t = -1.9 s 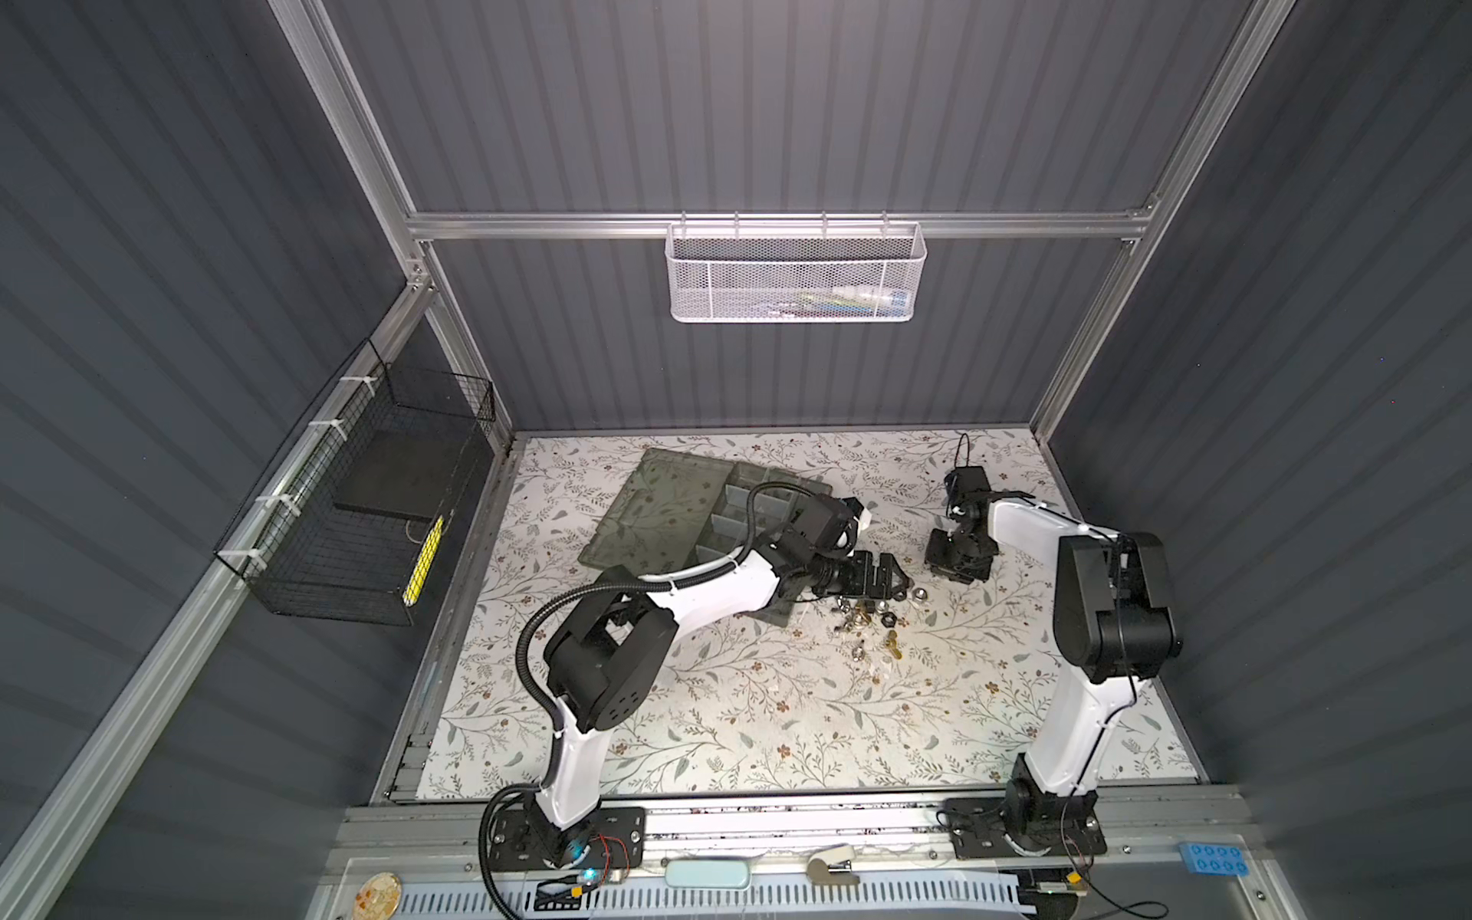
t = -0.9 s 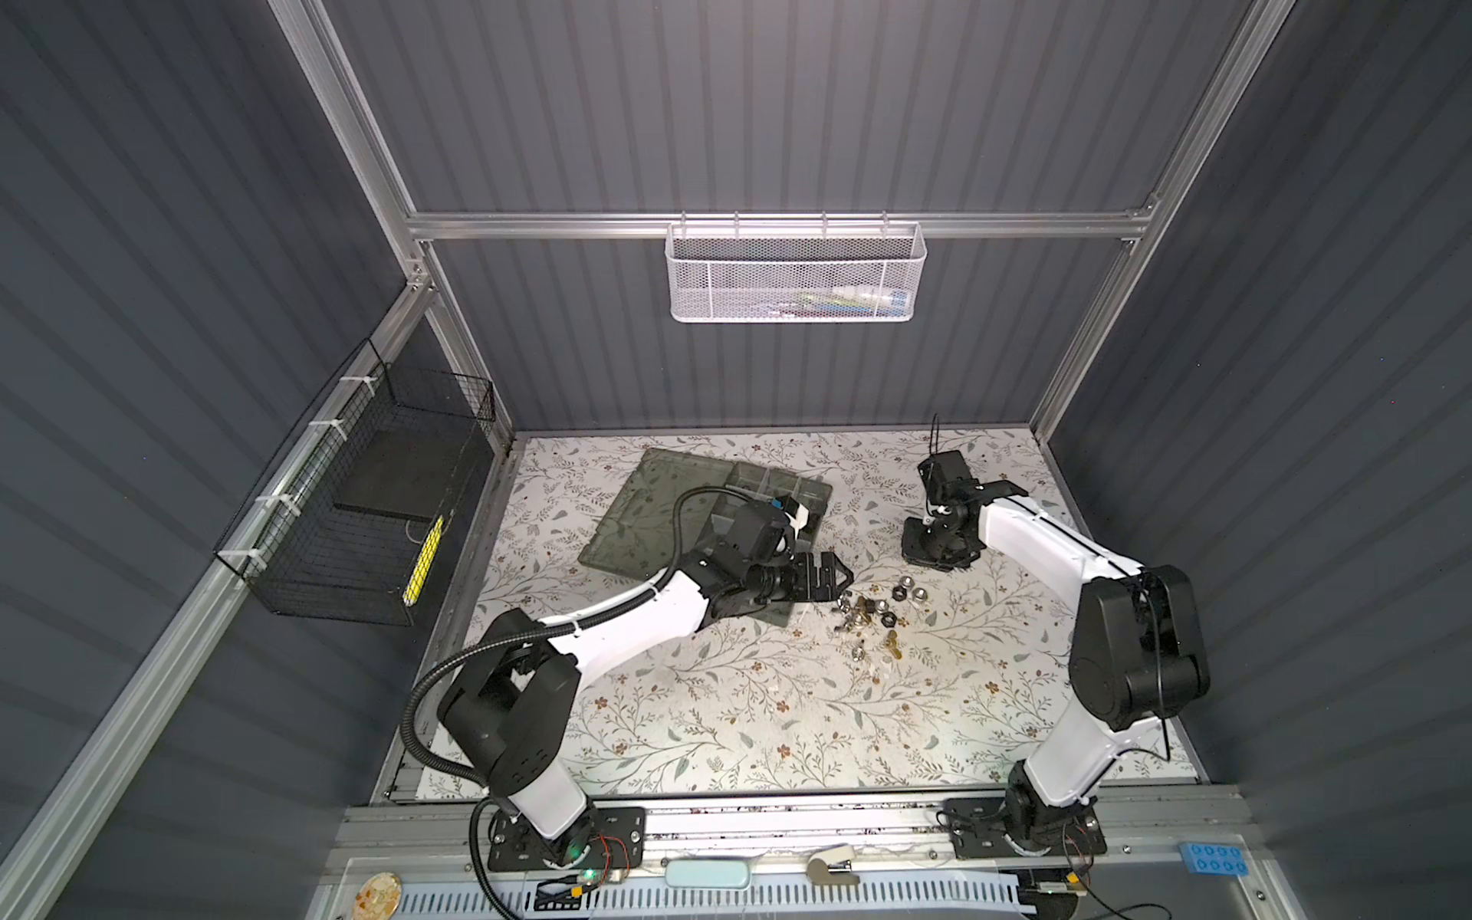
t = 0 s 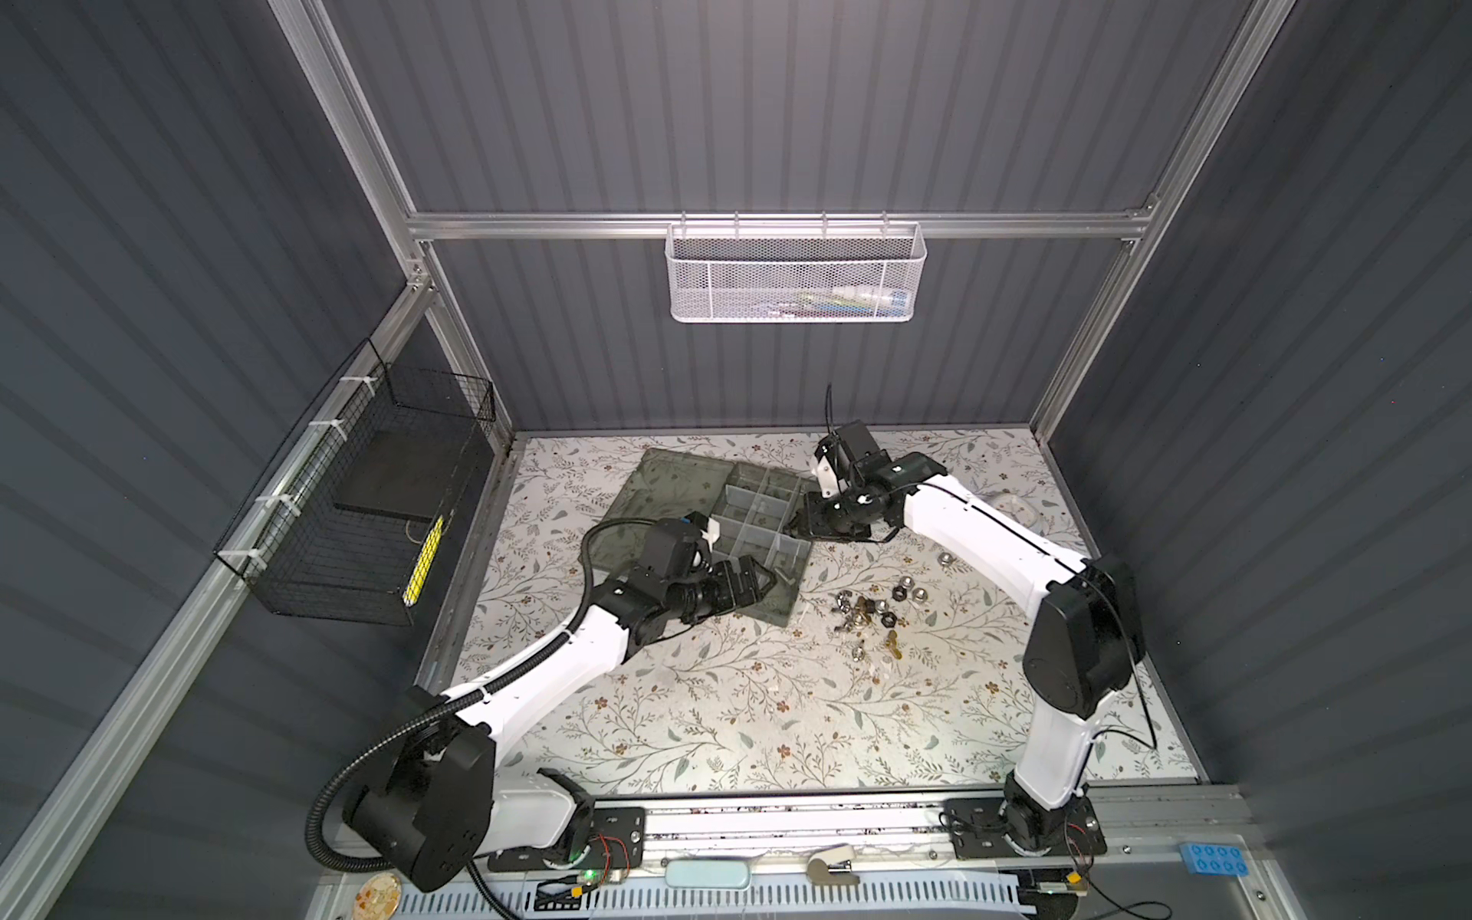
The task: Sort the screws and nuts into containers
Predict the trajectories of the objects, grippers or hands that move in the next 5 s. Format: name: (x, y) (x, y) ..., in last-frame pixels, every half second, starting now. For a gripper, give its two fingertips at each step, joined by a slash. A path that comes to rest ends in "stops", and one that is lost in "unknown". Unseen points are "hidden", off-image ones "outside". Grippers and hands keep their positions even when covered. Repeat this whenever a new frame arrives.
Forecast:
silver nut: (791, 534) (755, 566) (739, 579) hidden hidden hidden hidden hidden hidden hidden hidden
robot's left gripper: (730, 596)/(775, 579) (703, 614)/(739, 586) (704, 619)/(737, 589) (703, 618)/(737, 588) (702, 615)/(736, 585) (747, 599)/(788, 579) (821, 601)/(867, 590) (863, 626)/(911, 621) stops
robot's right gripper: (801, 531)/(813, 532) (751, 564)/(762, 564) (735, 581)/(747, 582) (729, 580)/(747, 581) (730, 563)/(757, 565) (788, 529)/(835, 537) (898, 553)/(949, 573) (915, 590)/(952, 603) (913, 594)/(940, 603) stops

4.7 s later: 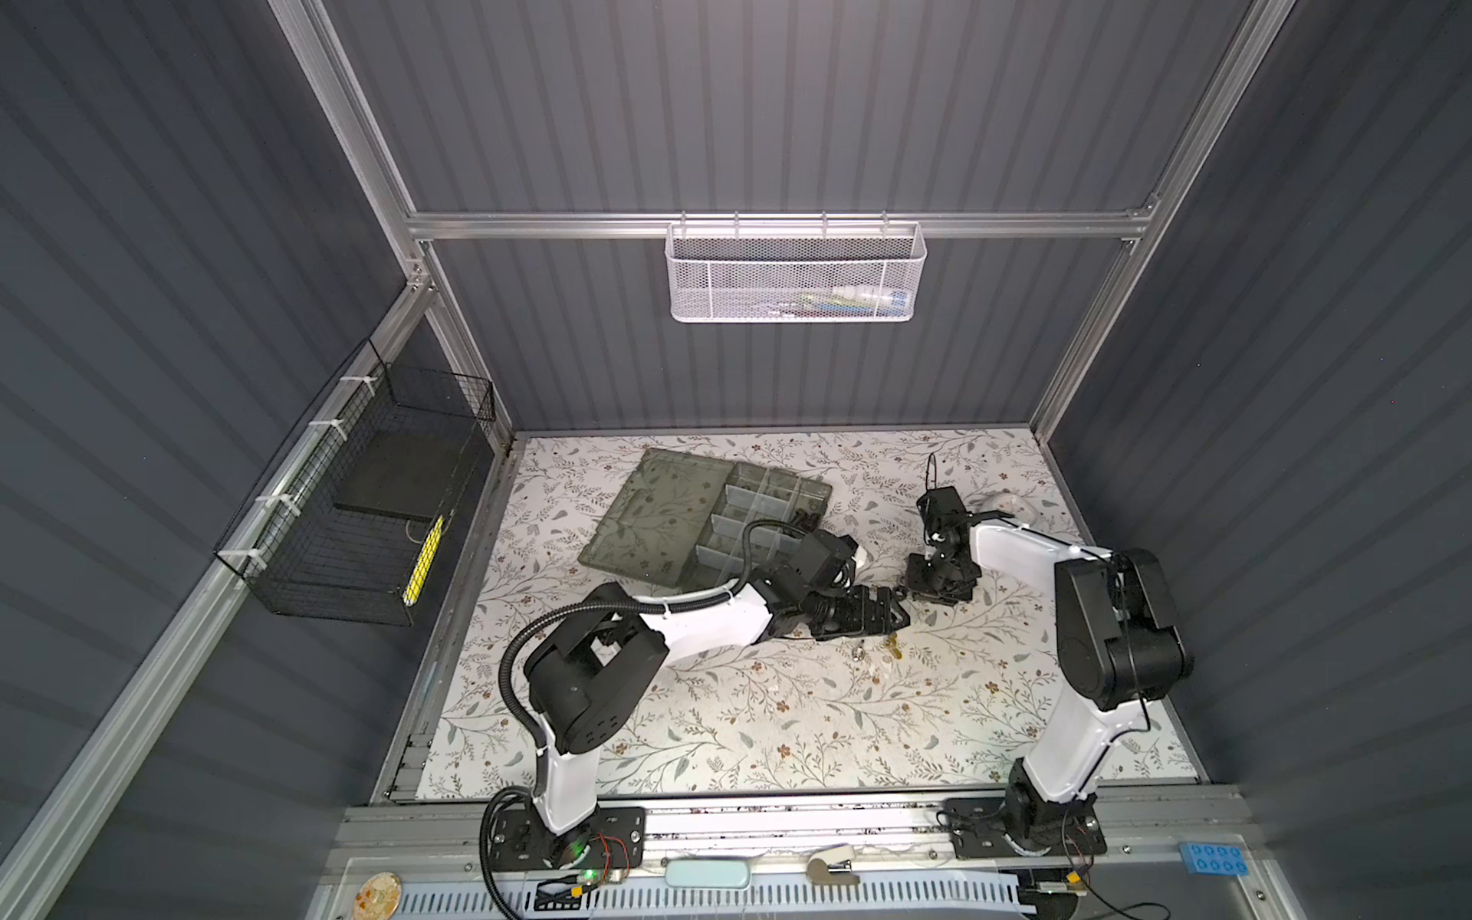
silver nut: (913, 593) (904, 577) (882, 555) (825, 531) (767, 543) (740, 569) (736, 582) (739, 591) stops
robot's left gripper: (861, 628)/(909, 622) (855, 624)/(904, 619) (808, 602)/(856, 594) (754, 593)/(801, 583) (700, 602)/(744, 583) (686, 621)/(725, 595) (688, 618)/(727, 592) (688, 620)/(726, 594) (687, 616)/(727, 591) (699, 588)/(740, 567) (759, 573)/(805, 561)
robot's right gripper: (916, 597)/(930, 599) (916, 589)/(928, 591) (878, 552)/(890, 554) (825, 522)/(837, 523) (760, 536)/(772, 537) (731, 574)/(743, 574) (728, 581)/(745, 582) (727, 584)/(747, 585) (727, 569)/(757, 571) (769, 530)/(816, 538) (850, 528)/(900, 544)

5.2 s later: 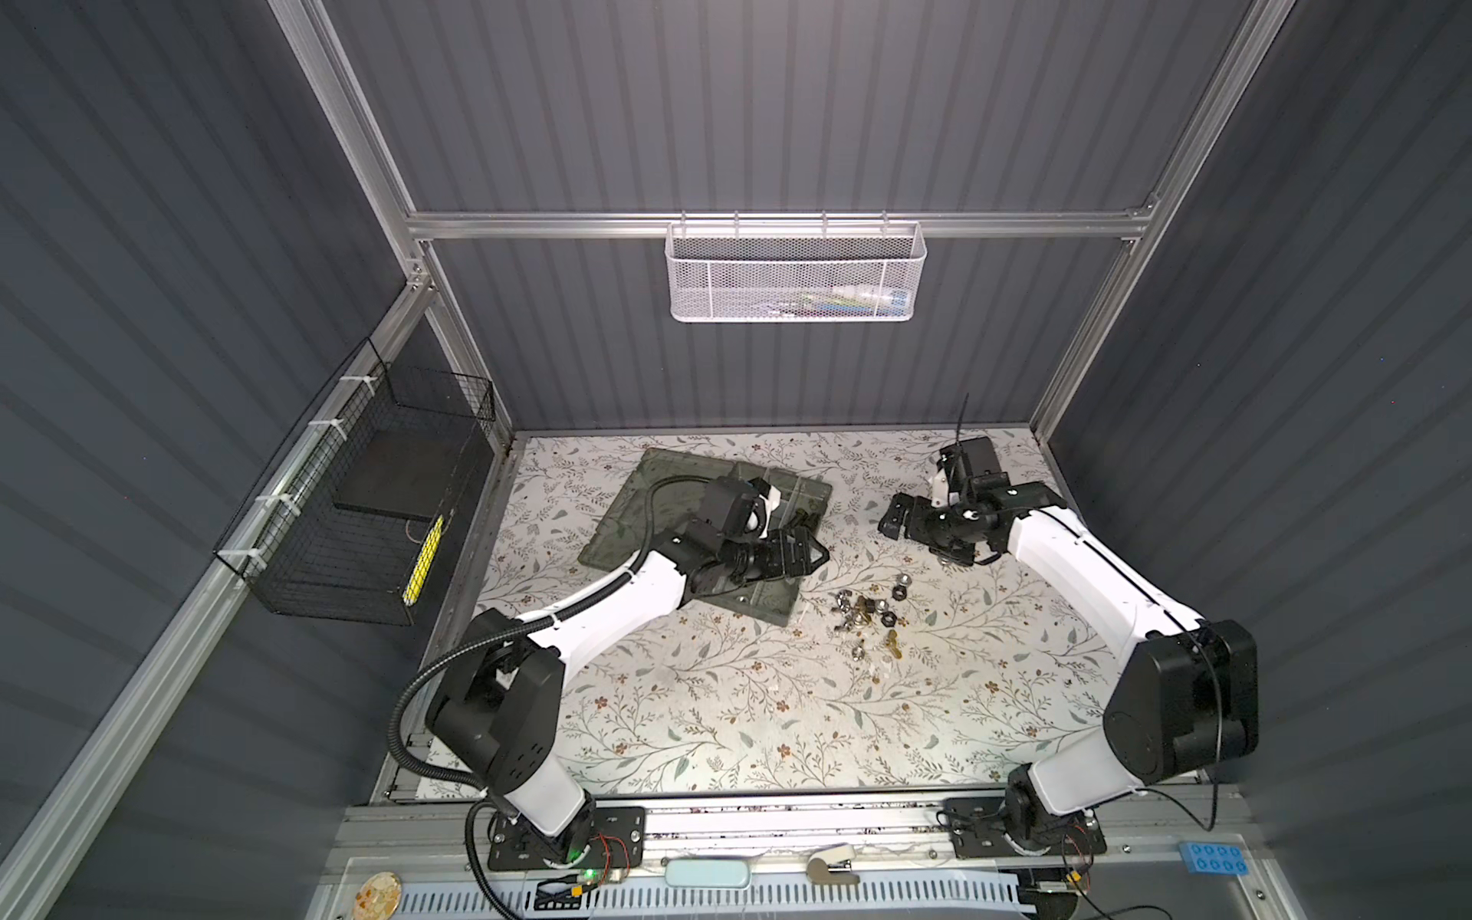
silver nut: (945, 559) (945, 559) (945, 559) (945, 559) (945, 559) (941, 559) (928, 556) (899, 544) (849, 530) (799, 524) (760, 554)
robot's left gripper: (781, 567)/(827, 558) (825, 572)/(871, 565) (848, 559)/(891, 551) (848, 561)/(892, 553) (845, 566)/(889, 558) (841, 575)/(885, 567) (836, 574)/(881, 566) (813, 564)/(857, 555) (760, 562)/(803, 547) (710, 580)/(751, 560) (684, 598)/(721, 573)
robot's right gripper: (879, 527)/(930, 547) (924, 543)/(974, 567) (933, 545)/(969, 557) (934, 557)/(956, 564) (937, 556)/(953, 562) (938, 557)/(950, 561) (928, 561)/(940, 564) (901, 546)/(912, 549) (846, 520)/(858, 522) (794, 514)/(806, 515) (751, 549)/(763, 550)

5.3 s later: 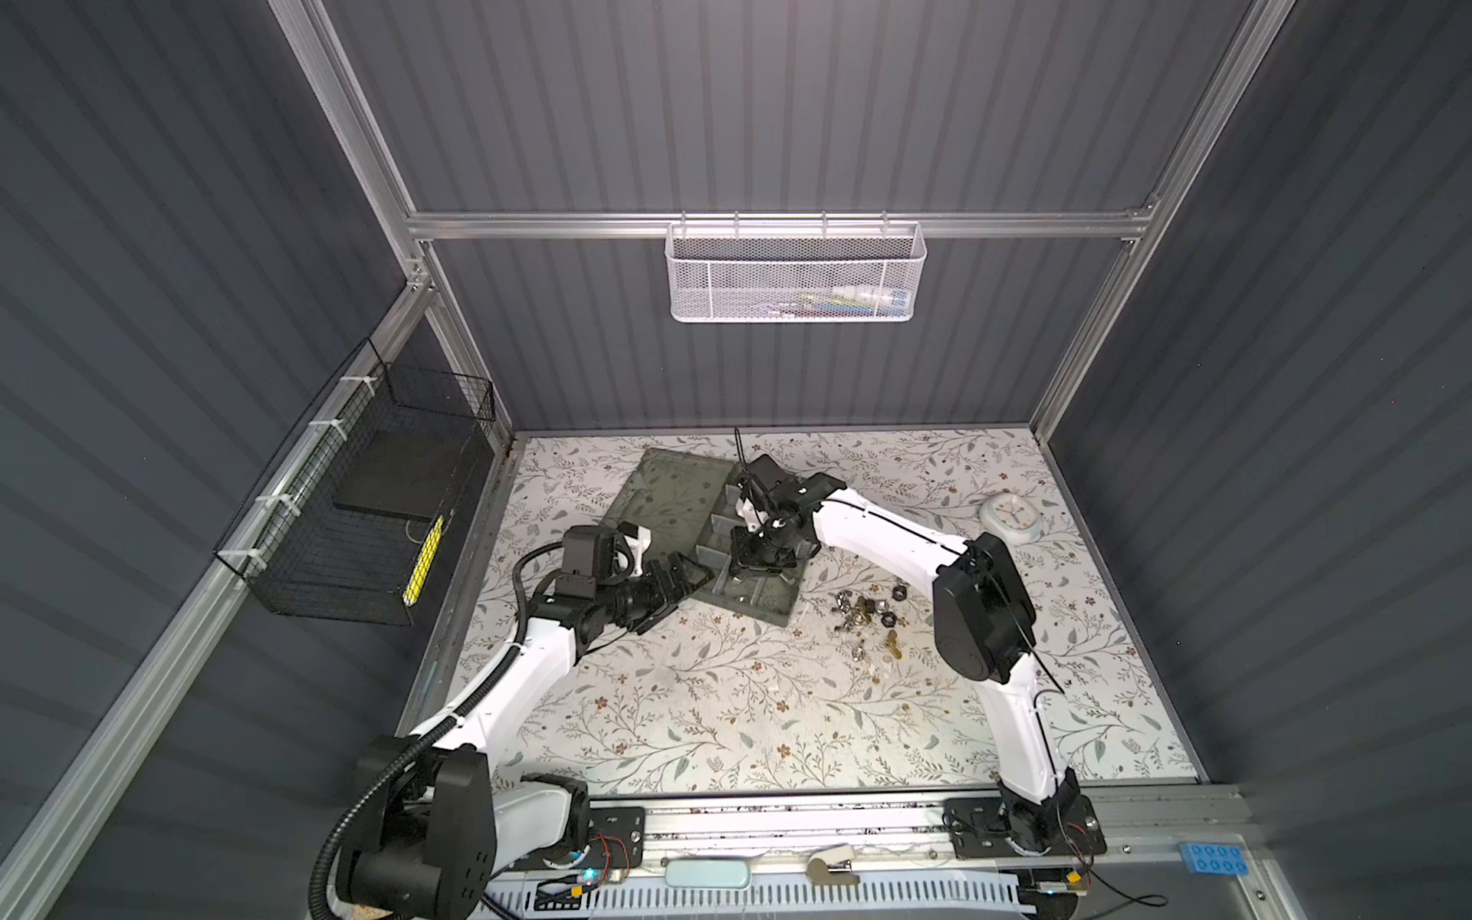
robot's left gripper: (678, 604)/(712, 576) (679, 604)/(712, 576) (681, 603)/(714, 575) (684, 601)/(717, 574) (740, 590)/(779, 574) (797, 580)/(839, 571) (815, 585)/(857, 576) stops
robot's right gripper: (732, 572)/(743, 573) (730, 579)/(746, 580) (725, 575)/(751, 577) (727, 547)/(766, 551) (799, 525)/(849, 535) (888, 540)/(941, 555) (897, 575)/(937, 583) (895, 581)/(925, 587) (895, 581)/(916, 586) stops

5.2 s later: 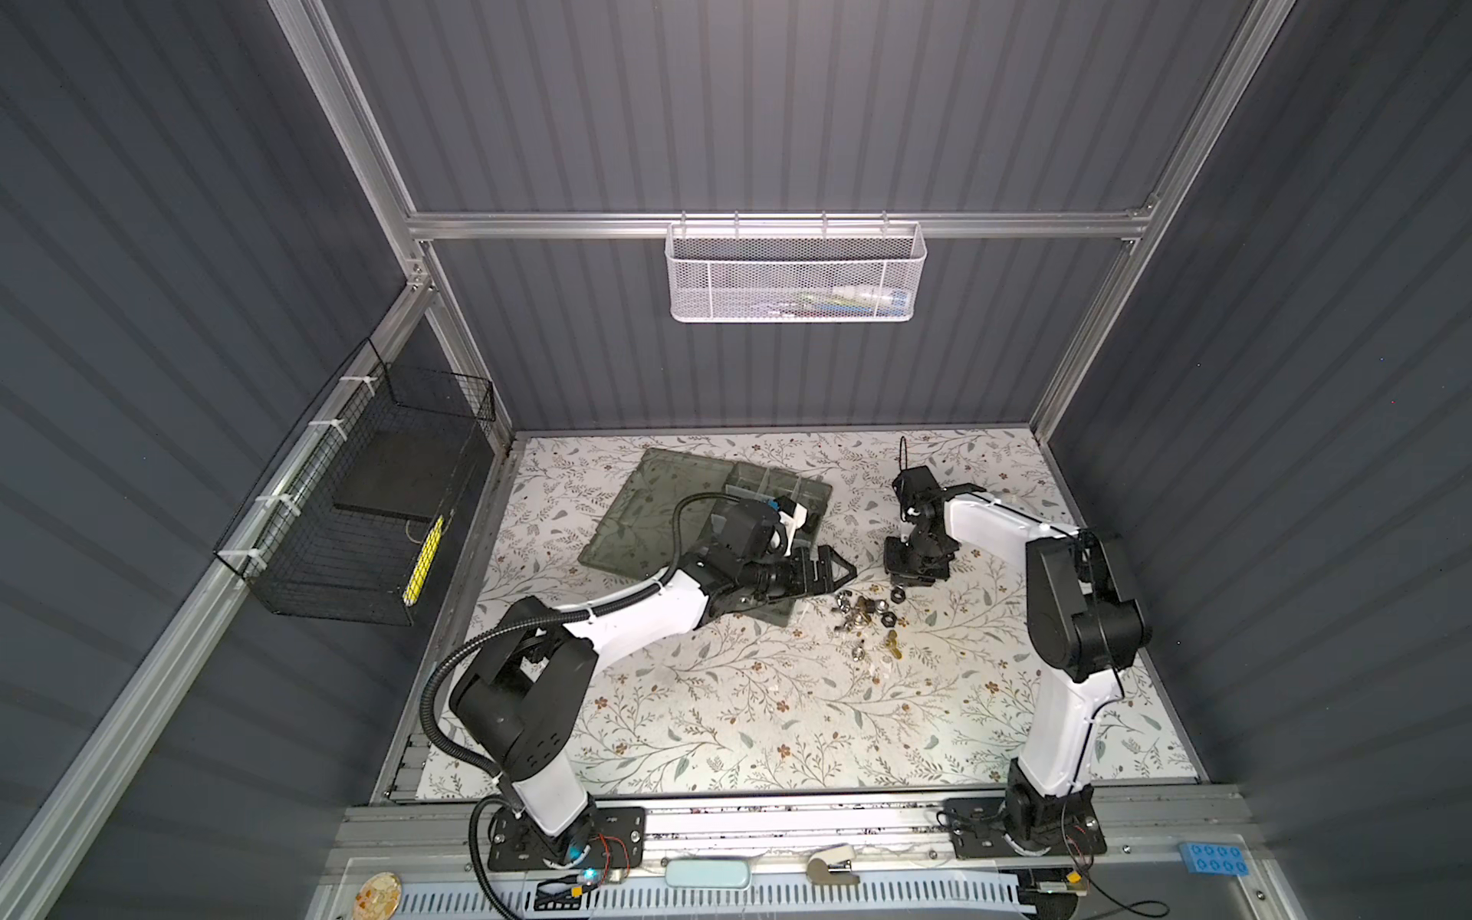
silver nut: (899, 580) (881, 563) (837, 557) (792, 557) (753, 561) (742, 573) (746, 581) (750, 584) hidden hidden hidden
robot's left gripper: (813, 583)/(856, 574) (805, 582)/(849, 573) (771, 585)/(814, 574) (721, 585)/(761, 568) (691, 607)/(724, 578) (691, 605)/(724, 577) (691, 606)/(723, 578) (691, 607)/(723, 579) (712, 598)/(748, 576) (768, 599)/(809, 585) (801, 611)/(844, 603)
robot's right gripper: (894, 582)/(906, 584) (880, 561)/(892, 563) (836, 556)/(847, 558) (786, 551)/(797, 553) (747, 561)/(758, 563) (735, 575)/(748, 578) (731, 573)/(748, 577) (728, 565)/(754, 570) (757, 537)/(803, 542) (849, 566)/(901, 575) (876, 598)/(913, 600)

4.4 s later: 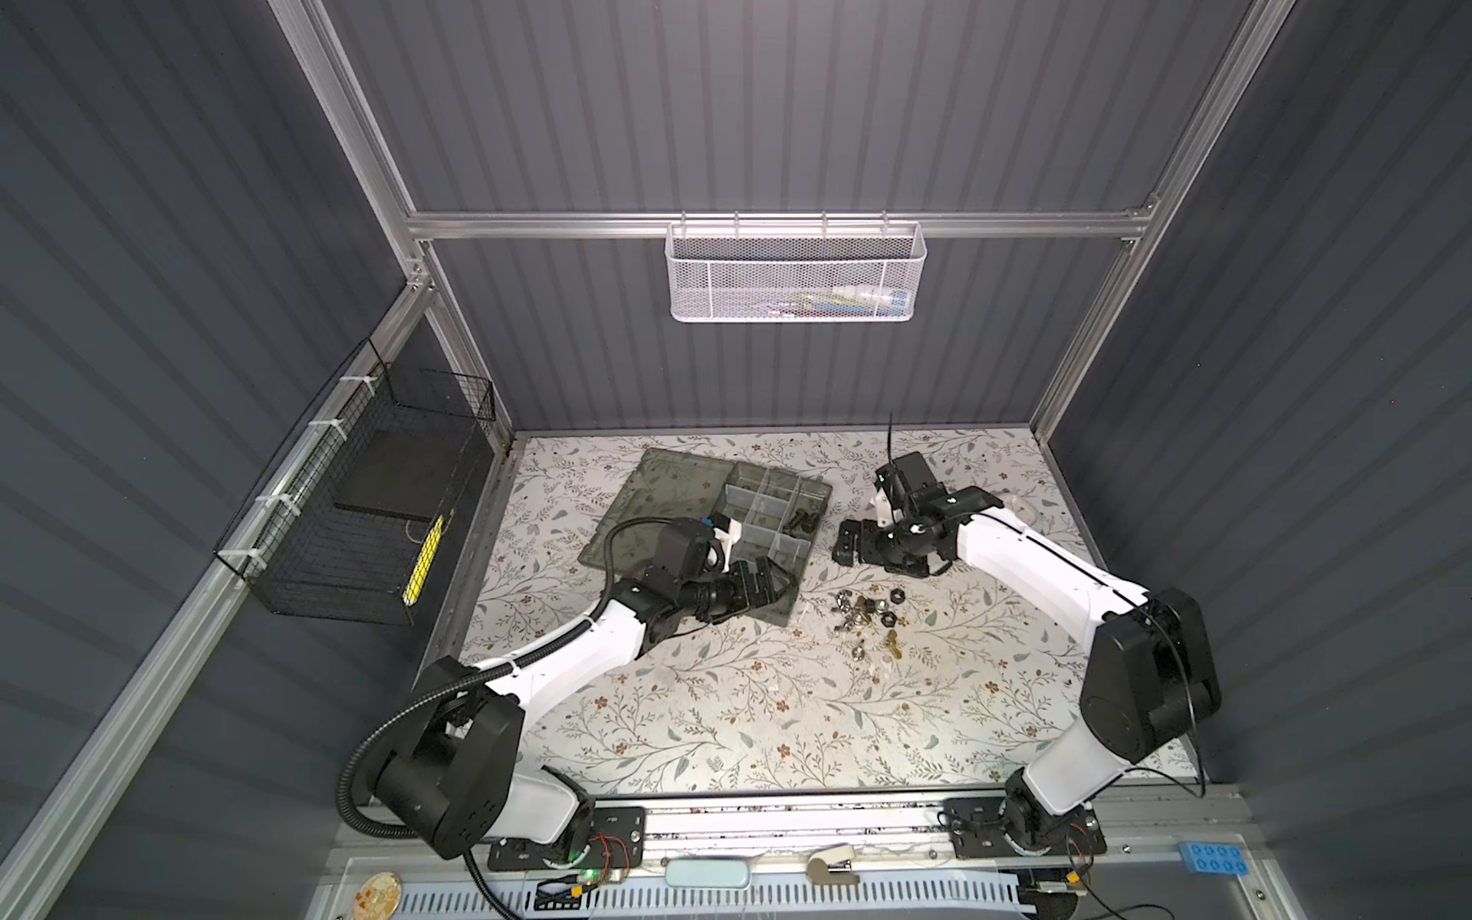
silver nut: (883, 605) (883, 605) (883, 605) (881, 605) (876, 605) (872, 605) (867, 591) (856, 572) (806, 546) (757, 552) (738, 569)
robot's left gripper: (755, 599)/(795, 583) (800, 612)/(843, 603) (800, 611)/(843, 602) (800, 612)/(843, 604) (799, 612)/(842, 603) (797, 613)/(841, 604) (792, 612)/(838, 603) (778, 598)/(822, 587) (739, 584)/(781, 567) (698, 600)/(732, 574) (689, 601)/(719, 573)
robot's right gripper: (831, 555)/(883, 564) (874, 594)/(914, 597) (881, 608)/(910, 609) (873, 608)/(900, 608) (870, 609)/(890, 609) (871, 609)/(886, 609) (868, 592)/(881, 592) (858, 571)/(870, 571) (808, 543)/(819, 544) (751, 550)/(762, 551) (731, 573)/(744, 574)

